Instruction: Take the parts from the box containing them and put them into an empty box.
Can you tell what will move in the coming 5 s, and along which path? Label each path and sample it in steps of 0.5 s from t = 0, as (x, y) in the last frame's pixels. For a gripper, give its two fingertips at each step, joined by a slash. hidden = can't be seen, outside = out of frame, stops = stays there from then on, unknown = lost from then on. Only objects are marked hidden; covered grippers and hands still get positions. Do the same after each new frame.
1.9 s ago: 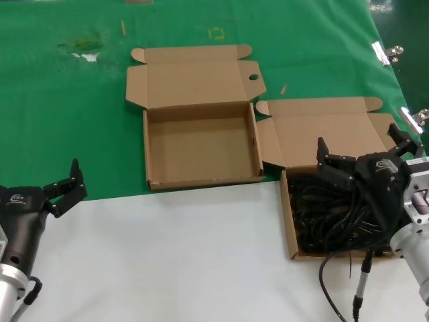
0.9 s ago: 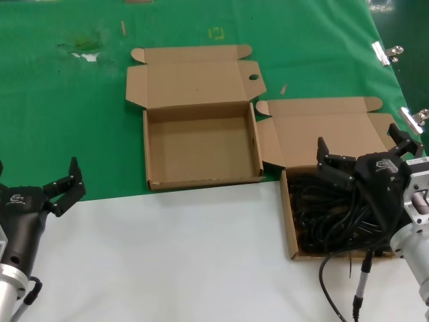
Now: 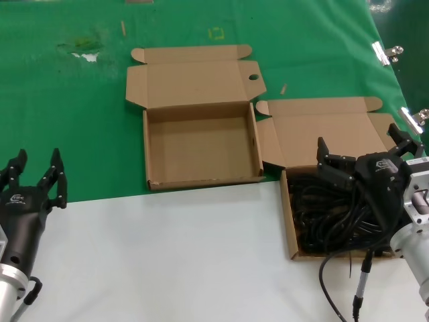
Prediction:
robot's left gripper: (19, 152)/(57, 152) (33, 149)/(45, 149) (37, 149)/(42, 149) stops
robot's right gripper: (321, 140)/(389, 127) (324, 142)/(392, 127) (322, 157)/(384, 123) (315, 183)/(353, 118) (345, 220)/(335, 147) (369, 231)/(340, 170) (373, 233)/(339, 181) (373, 237)/(339, 190) (372, 240)/(343, 201) (362, 225)/(348, 205) (352, 221)/(345, 211)

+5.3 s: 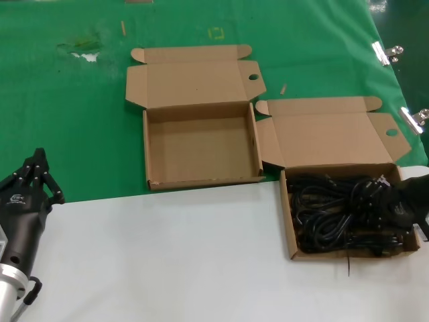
coiled black power cable: (344, 214) (346, 211) (347, 201) (336, 180) (293, 154) (246, 138) (208, 136) (201, 137) (202, 137) stops
robot's right gripper: (351, 220)/(346, 214) (355, 215)/(352, 210) (360, 207)/(357, 202) (343, 177)/(341, 170) (302, 155)/(300, 149) (252, 141)/(250, 135) (211, 139)/(209, 133) (198, 140)/(196, 134) (203, 137)/(201, 132) (204, 143)/(200, 133) (197, 138)/(194, 110)

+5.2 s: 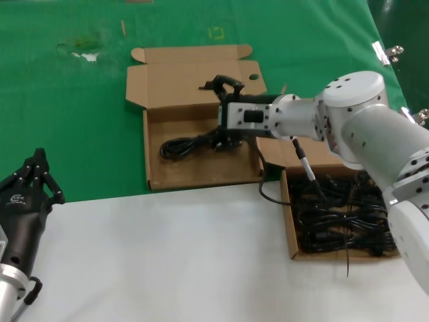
robot's left gripper: (37, 149)/(42, 149) (37, 149)/(42, 149) (37, 149)/(42, 149) (37, 149)/(42, 149) (32, 149)/(46, 149) (17, 152)/(59, 152) (5, 156)/(68, 156) outside/(74, 159) stops
robot's right gripper: (199, 130)/(200, 98) (224, 121)/(238, 68) (259, 122)/(289, 63) (276, 122)/(313, 63) (269, 122)/(314, 68) (270, 122)/(323, 76) (281, 124)/(341, 89) (300, 130)/(366, 107) (321, 139)/(389, 127) stops

